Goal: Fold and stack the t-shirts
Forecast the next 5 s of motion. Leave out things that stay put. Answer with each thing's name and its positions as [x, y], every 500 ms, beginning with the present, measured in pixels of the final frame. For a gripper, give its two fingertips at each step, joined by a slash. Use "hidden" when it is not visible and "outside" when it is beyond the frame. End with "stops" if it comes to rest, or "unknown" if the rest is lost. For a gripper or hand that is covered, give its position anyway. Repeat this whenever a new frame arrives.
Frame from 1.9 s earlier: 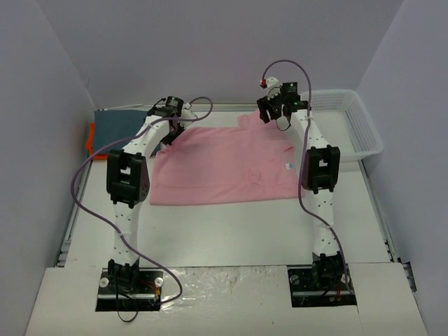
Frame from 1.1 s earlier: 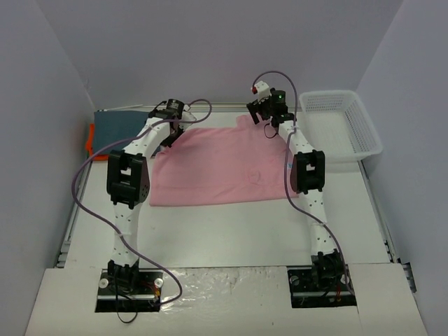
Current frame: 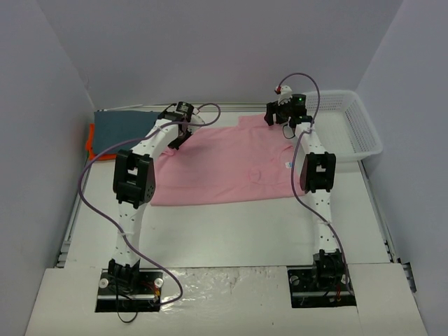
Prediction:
pink t-shirt: [230, 162] [230, 162] [230, 162] [230, 162] [230, 162] [231, 159] [232, 158] [233, 163] [233, 168] [232, 173] [232, 174]
robot's left gripper: [169, 146]/[170, 147] [169, 149]/[170, 150] [169, 150]/[170, 151] [169, 150]/[170, 151] [167, 144]/[168, 145] [161, 140]/[162, 141] [158, 143]/[159, 145] [157, 142]/[159, 143] [157, 152]/[158, 153] [159, 158]/[160, 159] [160, 165]/[161, 167]
robot's right gripper: [263, 119]/[276, 114] [259, 121]/[268, 117] [256, 121]/[261, 119] [259, 119]/[260, 119] [260, 120]/[261, 119] [260, 106]/[261, 105] [265, 111]/[266, 111] [275, 117]/[276, 116] [277, 129]/[278, 129] [277, 143]/[279, 142] [279, 153]/[280, 152]

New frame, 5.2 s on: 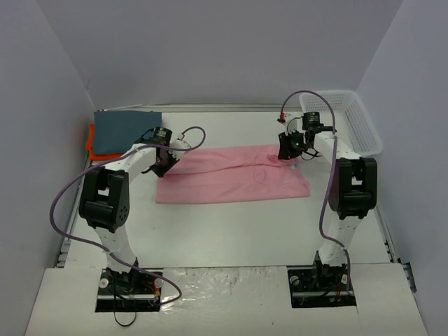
robot's left gripper: [158, 172]/[161, 175] [153, 171]/[161, 181] [146, 156]/[160, 168] [131, 160]/[147, 171] [130, 165]/[146, 175] [132, 165]/[148, 175] [132, 165]/[148, 175] [132, 167]/[148, 177] stops
robot's right gripper: [279, 158]/[281, 157] [279, 168]/[282, 166] [278, 157]/[284, 152] [258, 157]/[264, 151] [261, 156]/[268, 150] [266, 158]/[269, 155] [268, 158]/[269, 157] [270, 157]/[272, 156] [272, 174]/[275, 171] [272, 183]/[276, 178] [267, 160]/[270, 156]

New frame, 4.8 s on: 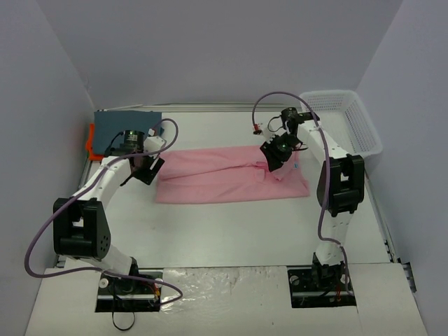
pink t-shirt: [232, 174] [232, 174] [232, 174] [231, 175] [231, 175] [231, 175] [231, 176] [225, 161] [214, 149] stops
robot's left gripper: [132, 170]/[149, 180] [132, 169]/[149, 180] [132, 171]/[149, 181] [132, 171]/[149, 181] [137, 160]/[154, 171] [138, 164]/[155, 174] [137, 163]/[155, 174] [130, 162]/[149, 172] [130, 161]/[148, 170] [129, 157]/[148, 166] [123, 160]/[145, 170]
robot's right gripper: [270, 170]/[274, 165] [264, 158]/[267, 155] [261, 176]/[263, 173] [261, 175]/[263, 172] [272, 162]/[274, 159] [290, 180]/[291, 179] [290, 191]/[290, 190] [282, 158]/[283, 158] [250, 128]/[251, 127] [269, 126]/[270, 125] [235, 124]/[236, 123]

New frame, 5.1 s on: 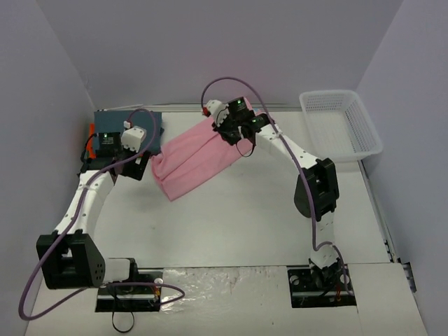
pink t-shirt: [213, 148] [213, 148] [213, 148] [213, 152] [219, 159] [230, 164] [238, 164] stops
robot's left gripper: [117, 162]/[141, 171] [95, 162]/[123, 167] [87, 166]/[115, 167] [90, 166]/[118, 168] [98, 165]/[124, 168] [113, 159]/[138, 166] [144, 159]/[165, 173] [160, 159]/[177, 177] [192, 182]/[198, 208] [192, 203]/[193, 229] [203, 198]/[205, 223]
robot's right gripper: [223, 140]/[224, 138] [203, 170]/[203, 169] [186, 184]/[187, 182] [188, 189]/[188, 188] [213, 204]/[213, 203] [242, 205]/[243, 204] [261, 202]/[262, 201] [266, 197]/[266, 196] [294, 187]/[297, 184] [294, 193]/[298, 190] [294, 194]/[296, 193]

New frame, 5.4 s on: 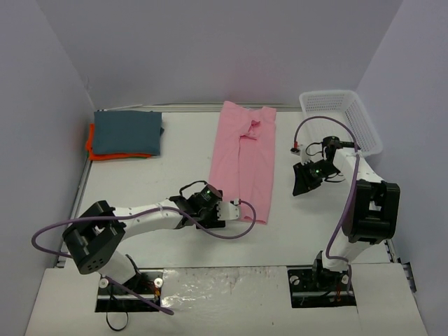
pink t-shirt: [242, 164] [242, 164] [242, 164] [242, 164] [242, 165] [242, 165] [242, 165] [242, 165] [242, 165] [242, 166] [239, 174]
robot's left gripper: [206, 199]/[207, 218] [207, 206]/[208, 213] [210, 204]/[211, 208] [208, 209]/[208, 211] [208, 212]/[208, 213] [209, 212]/[210, 214] [208, 212]/[209, 213] [207, 211]/[208, 212] [208, 212]/[208, 213] [206, 211]/[207, 212] [203, 221]/[203, 222]
robot's right gripper: [294, 194]/[296, 193] [294, 194]/[296, 193] [293, 193]/[296, 192] [287, 193]/[289, 189] [277, 204]/[278, 197] [263, 219]/[262, 212] [261, 223]/[260, 216] [261, 226]/[260, 218] [259, 220]/[259, 218] [260, 219]/[260, 218] [261, 226]/[261, 225]

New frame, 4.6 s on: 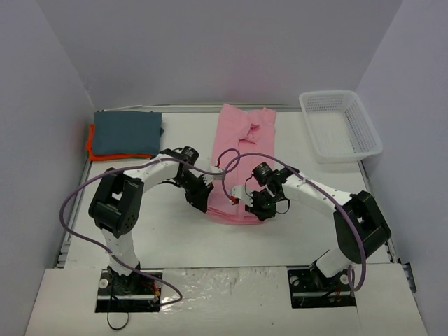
pink t-shirt: [242, 166] [239, 175] [237, 178] [237, 173] [237, 170] [237, 167] [237, 166] [239, 163] stops
robot's left gripper: [206, 211]/[206, 212] [202, 224]/[202, 225] [204, 223]/[204, 224] [206, 210]/[206, 211] [205, 193]/[205, 195] [206, 182]/[206, 183] [207, 174]/[208, 175] [210, 168]/[211, 170] [212, 165]/[213, 167] [207, 154]/[214, 169] [196, 137]/[206, 160]
robot's right gripper: [260, 220]/[260, 218] [261, 227]/[261, 226] [260, 222]/[259, 221] [260, 209]/[260, 207] [259, 195]/[259, 194] [260, 184]/[260, 182] [260, 176]/[260, 175] [263, 170]/[263, 169] [264, 168]/[264, 167] [263, 164]/[264, 156] [269, 154]/[272, 144]

